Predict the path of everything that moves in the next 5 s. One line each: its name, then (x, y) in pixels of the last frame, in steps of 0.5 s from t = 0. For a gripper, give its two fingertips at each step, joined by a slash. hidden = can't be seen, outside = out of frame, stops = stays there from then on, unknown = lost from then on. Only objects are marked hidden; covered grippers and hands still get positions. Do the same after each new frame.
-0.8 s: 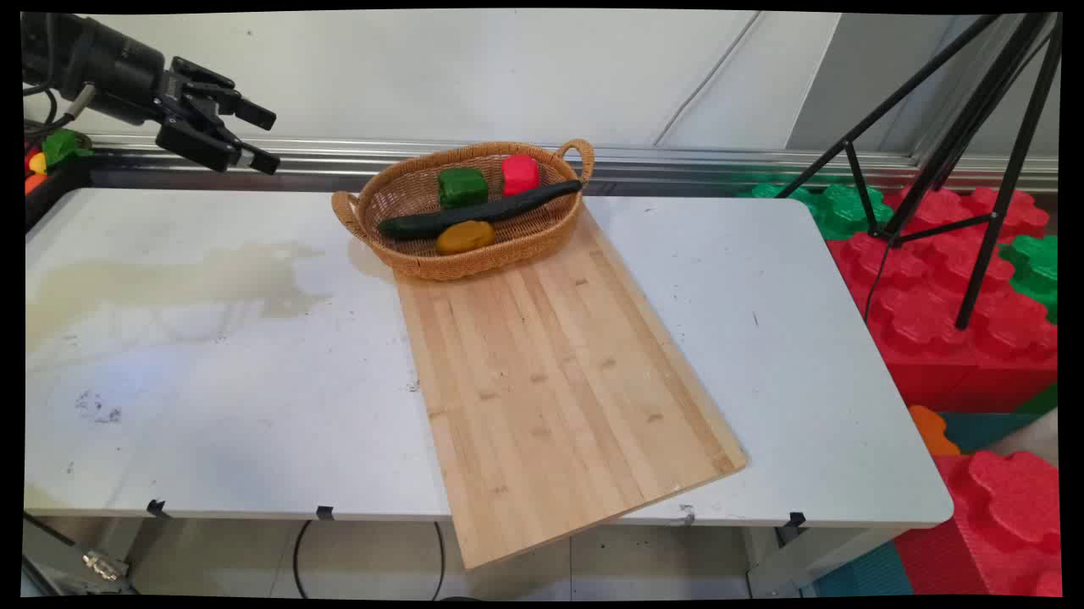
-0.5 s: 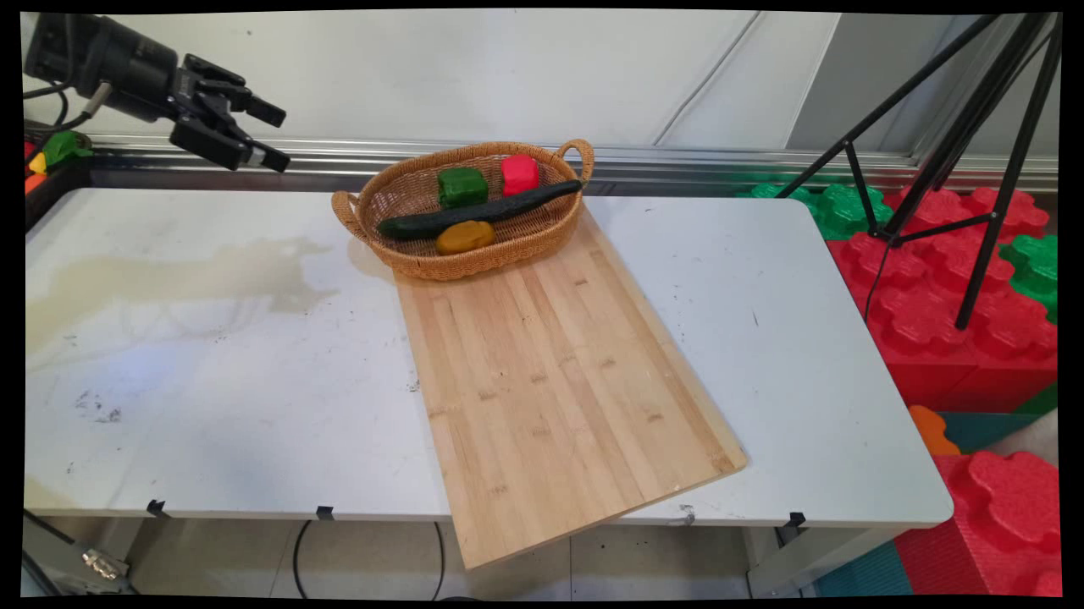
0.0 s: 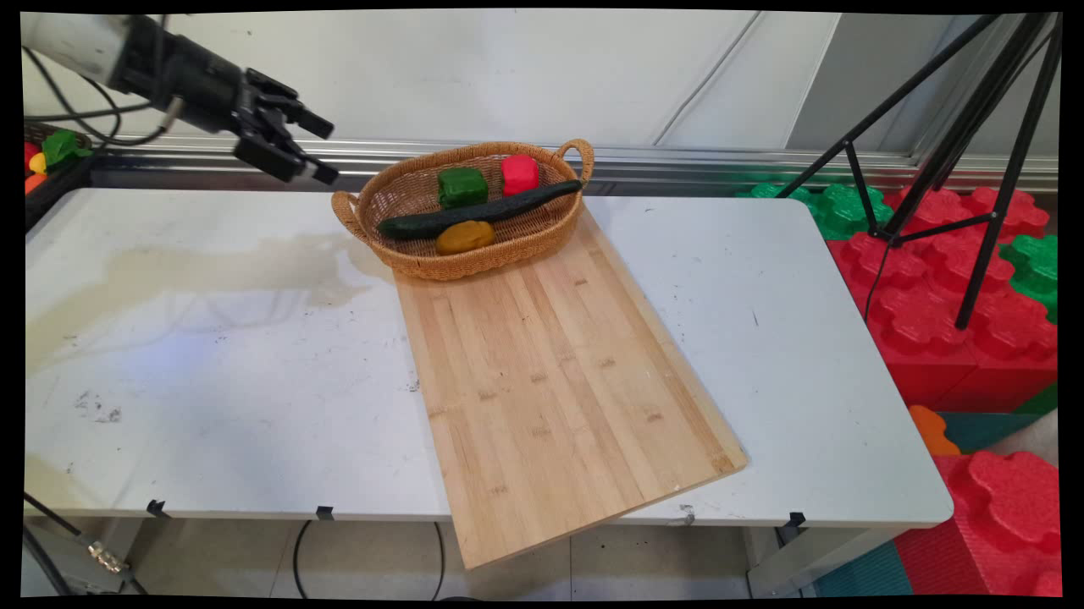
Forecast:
yellow-brown potato: (464, 237) (464, 237) (464, 237) (464, 237) (464, 237) (464, 237) (466, 237) (466, 231) (467, 225) (467, 219) (459, 189)
black robot gripper: (335, 178)/(332, 130) (377, 192)/(372, 147) (416, 207)/(409, 165) (435, 224)/(426, 183) (454, 240)/(444, 201) (464, 250)/(453, 212) (463, 252)/(455, 218) (464, 246)/(456, 213) (467, 238)/(456, 207) (469, 231)/(456, 202) (462, 200)/(448, 171)

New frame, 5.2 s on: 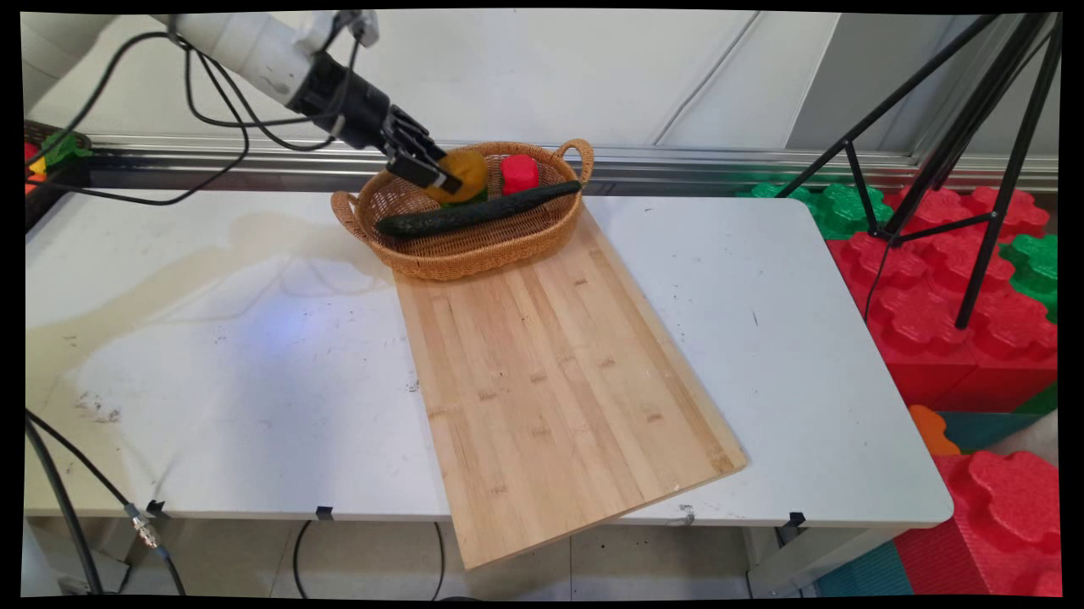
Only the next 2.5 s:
yellow-brown potato: (456, 176) (464, 190) (473, 204) (482, 235) (487, 274) (490, 294)
black robot gripper: (459, 188)/(445, 157) (465, 205)/(453, 171) (472, 223)/(460, 186) (479, 255)/(470, 216) (486, 293)/(478, 254) (490, 313)/(483, 274)

